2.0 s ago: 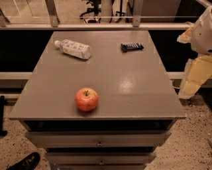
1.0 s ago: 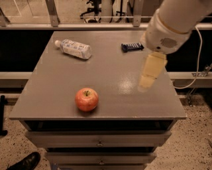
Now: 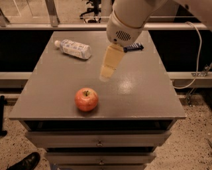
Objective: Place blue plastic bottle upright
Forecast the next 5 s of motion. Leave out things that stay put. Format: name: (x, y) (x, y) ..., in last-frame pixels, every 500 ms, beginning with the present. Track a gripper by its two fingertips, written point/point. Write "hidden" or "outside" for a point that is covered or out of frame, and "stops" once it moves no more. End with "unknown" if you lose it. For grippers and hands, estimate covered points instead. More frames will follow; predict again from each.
clear plastic water bottle: (74, 49) (74, 49) (74, 49) (74, 49) (74, 49) (74, 49) (74, 49) (74, 47) (74, 42) (80, 37) (83, 37)
robot gripper: (103, 80)/(112, 36) (87, 69)/(96, 36) (71, 58)/(81, 36) (59, 52)/(71, 37) (58, 57)/(74, 39) (58, 60)/(76, 40) (59, 60)/(76, 42) (63, 54)/(71, 43) (64, 47)/(72, 37) (69, 40)/(76, 31) (71, 40)/(78, 30)

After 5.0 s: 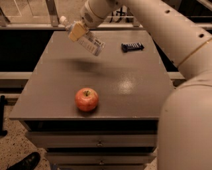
clear plastic water bottle: (83, 37) (83, 44) (88, 43) (96, 42) (102, 38) (107, 34) (113, 32) (117, 35) (120, 41) (124, 47) (124, 50)
robot gripper: (71, 40)/(78, 30) (72, 47)/(79, 36) (77, 46)/(83, 35) (83, 45)/(90, 33) (91, 40)/(98, 28) (96, 35)/(103, 24) (101, 33)/(109, 23) (107, 37)/(114, 26) (112, 43)/(119, 32) (116, 49)/(123, 38) (117, 52)/(125, 41)

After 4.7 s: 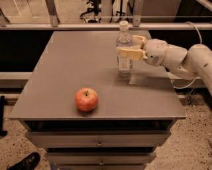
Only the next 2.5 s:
robot gripper: (117, 50)/(125, 39) (117, 52)/(125, 41) (117, 54)/(126, 43) (118, 59)/(128, 41) (129, 64)/(141, 36) (139, 65)/(152, 35)

